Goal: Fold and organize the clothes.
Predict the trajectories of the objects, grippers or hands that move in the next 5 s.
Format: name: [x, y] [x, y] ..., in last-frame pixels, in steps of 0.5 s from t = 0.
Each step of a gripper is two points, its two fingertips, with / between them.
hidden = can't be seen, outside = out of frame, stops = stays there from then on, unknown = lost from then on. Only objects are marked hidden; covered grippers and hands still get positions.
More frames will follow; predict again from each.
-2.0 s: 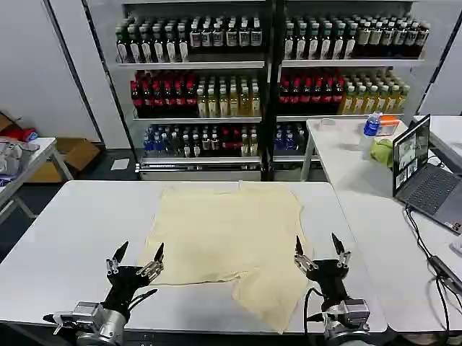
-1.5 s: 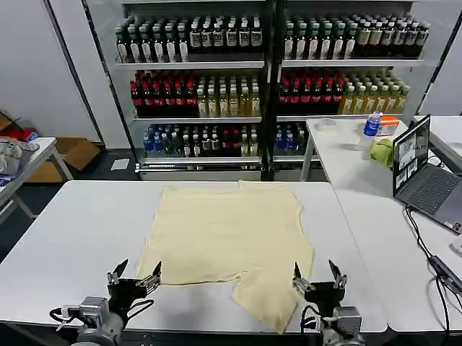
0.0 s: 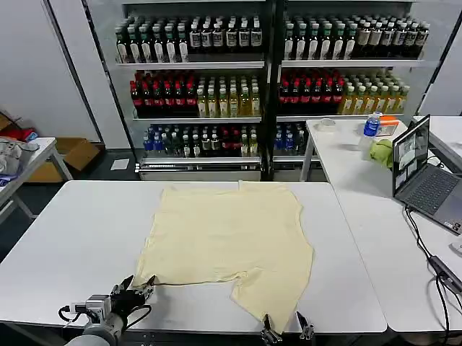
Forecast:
pale yellow T-shirt: [231, 244] [231, 243] [232, 242] [230, 244] [226, 239] [224, 232] [222, 227] stops
robot's left gripper: [144, 275]/[144, 275] [146, 278]/[147, 278] [149, 274]/[149, 274] [143, 268]/[144, 268] [129, 257]/[129, 257] [133, 252]/[134, 252] [140, 241]/[140, 241] [145, 236]/[145, 236] [138, 236]/[161, 236] [133, 244]/[156, 243] [134, 250]/[157, 250]
robot's right gripper: [277, 315]/[284, 314] [277, 317]/[277, 317] [278, 304]/[278, 304] [287, 293]/[287, 293] [296, 268]/[296, 268] [295, 245]/[295, 245] [288, 223]/[288, 223] [281, 211]/[281, 211] [266, 218]/[289, 209] [282, 232]/[306, 225] [288, 253]/[312, 247]

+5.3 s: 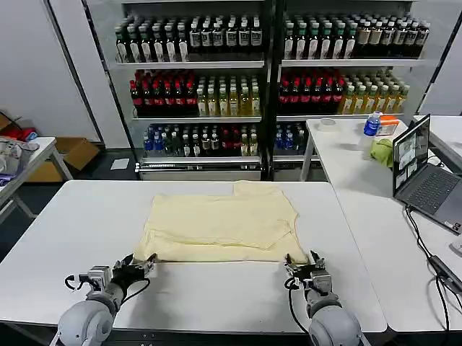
pale yellow T-shirt: [224, 226] [224, 228] [224, 237] [223, 249] [220, 263] [219, 269] stops
robot's left gripper: [145, 253]/[145, 253] [145, 257]/[145, 257] [142, 262]/[142, 262] [138, 276]/[138, 276] [120, 295]/[134, 294] [103, 299]/[133, 299] [105, 272]/[133, 271] [115, 240]/[140, 240] [129, 226]/[152, 226] [136, 223]/[158, 224] [151, 227]/[151, 227]
robot's right gripper: [298, 255]/[298, 255] [298, 258]/[298, 258] [301, 265]/[301, 265] [302, 284]/[302, 284] [295, 306]/[314, 300] [293, 291]/[321, 283] [284, 246]/[310, 240] [266, 214]/[289, 209] [261, 203]/[282, 200] [259, 200]/[279, 198] [269, 207]/[269, 207]

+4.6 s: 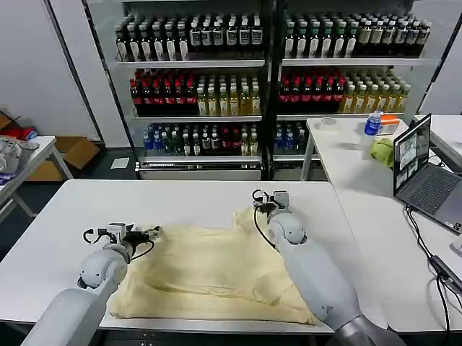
pale yellow T-shirt: [219, 270] [218, 270] [217, 269] [215, 269] [214, 270] [214, 278] [215, 283] stops
robot's left gripper: [136, 224]/[158, 224] [151, 227]/[151, 227] [149, 228]/[149, 228] [145, 223]/[145, 223] [144, 226]/[144, 226] [146, 241]/[147, 241] [143, 253]/[143, 253] [141, 264]/[142, 264] [121, 261]/[147, 265] [115, 267]/[142, 265] [136, 277]/[136, 277]
robot's right gripper: [259, 201]/[279, 200] [269, 208]/[269, 208] [264, 207]/[264, 207] [268, 196]/[268, 196] [278, 200]/[278, 200] [288, 222]/[288, 222] [293, 245]/[293, 245] [280, 258]/[302, 256] [282, 261]/[308, 257] stops

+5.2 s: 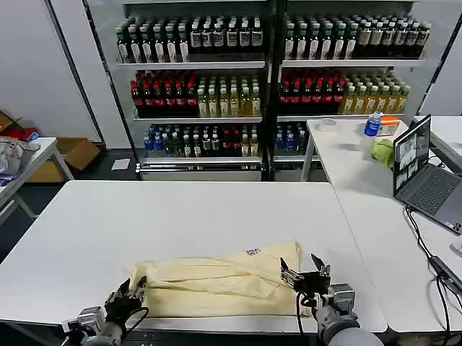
pale yellow T-shirt: [216, 285] [209, 284] [158, 279] [155, 278] [166, 278] [180, 277] stops
robot's left gripper: [137, 280]/[138, 280] [130, 278]/[130, 278] [79, 261]/[79, 261] [75, 246]/[76, 246] [129, 241]/[129, 241] [169, 246]/[169, 246] [186, 258]/[208, 253] [201, 258]/[222, 254] [135, 257]/[158, 251] [115, 267]/[136, 257] [130, 276]/[149, 265]
robot's right gripper: [282, 258]/[309, 255] [286, 258]/[313, 255] [288, 257]/[314, 254] [288, 257]/[314, 253] [286, 256]/[312, 252] [287, 257]/[312, 253] [288, 256]/[314, 253] [288, 256]/[314, 253] [288, 255]/[314, 252] [290, 256]/[316, 254] [292, 257]/[318, 254]

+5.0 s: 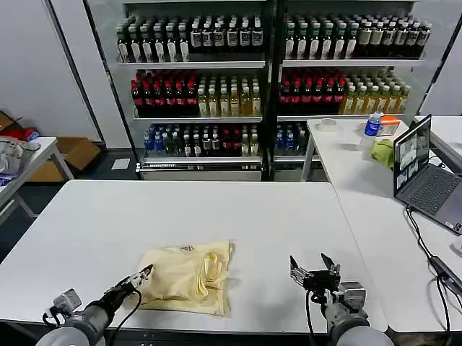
pale yellow T-shirt: [183, 279] [183, 279] [183, 279] [162, 273] [71, 252] [56, 253] [92, 264] [131, 258] [170, 253] [193, 249] [193, 249]
robot's left gripper: [130, 276]/[149, 265] [141, 272]/[153, 263] [151, 265]/[151, 265] [143, 256]/[143, 256] [67, 235]/[67, 235] [33, 219]/[33, 219] [121, 246]/[121, 246] [173, 246]/[173, 246] [206, 233]/[230, 237] [235, 232]/[259, 234] [164, 236]/[188, 231]
robot's right gripper: [292, 257]/[318, 254] [295, 258]/[322, 255] [297, 259]/[323, 257] [297, 257]/[324, 255] [294, 252]/[320, 249] [290, 252]/[317, 250] [294, 254]/[321, 252] [295, 252]/[322, 250] [297, 246]/[324, 244] [294, 241]/[320, 238] [269, 234]/[294, 233]

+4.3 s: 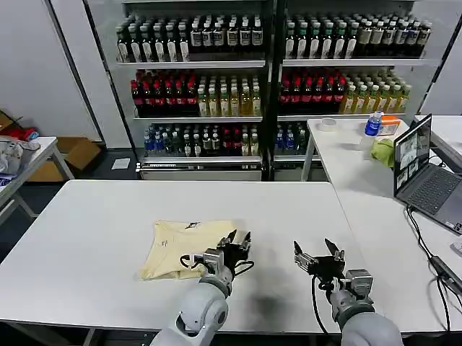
pale yellow T-shirt: [193, 249] [193, 249] [193, 249] [193, 249] [198, 249] [212, 245] [219, 242] stops
robot's left gripper: [229, 230]/[252, 233] [202, 232]/[225, 230] [123, 244]/[149, 238] [104, 248]/[132, 241] [100, 250]/[129, 242] [105, 251]/[133, 243] [108, 250]/[136, 243] [109, 244]/[138, 239] [111, 236]/[140, 235] [115, 232]/[144, 233] [117, 231]/[146, 233]
robot's right gripper: [296, 243]/[323, 240] [283, 236]/[309, 234] [244, 235]/[266, 235] [230, 238]/[235, 238] [231, 238]/[231, 238] [247, 234]/[247, 234] [248, 227]/[269, 227] [268, 221]/[293, 216] [284, 224]/[311, 218] [295, 234]/[323, 230] [301, 239]/[330, 236]

